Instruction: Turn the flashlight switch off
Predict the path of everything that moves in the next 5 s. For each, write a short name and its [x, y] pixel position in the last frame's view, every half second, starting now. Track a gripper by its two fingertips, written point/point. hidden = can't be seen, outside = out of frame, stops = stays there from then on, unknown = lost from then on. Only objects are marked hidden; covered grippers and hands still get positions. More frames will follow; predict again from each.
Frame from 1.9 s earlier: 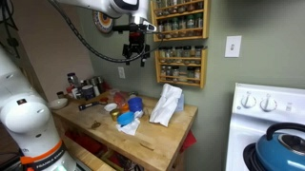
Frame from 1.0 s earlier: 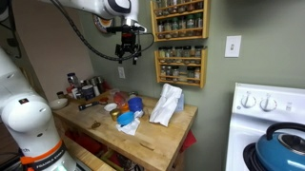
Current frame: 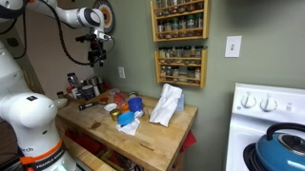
gripper: [102, 67]/[93, 67] [90, 71]/[83, 72] [81, 81]/[75, 82] [82, 82]/[76, 82] [81, 89]/[75, 89] [79, 97]/[76, 97] [79, 101]/[79, 101] [82, 102]/[82, 102] [85, 103]/[85, 103] stops

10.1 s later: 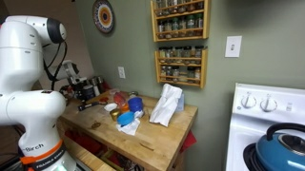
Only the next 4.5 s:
gripper: [85, 104]/[85, 104] [86, 104]/[86, 104] [86, 104]/[86, 104] [86, 104]/[86, 104] [86, 104]/[86, 104] [86, 104]/[86, 104] [85, 101]/[85, 101] [84, 94]/[85, 94] [83, 86]/[81, 85] [82, 80]/[76, 80]

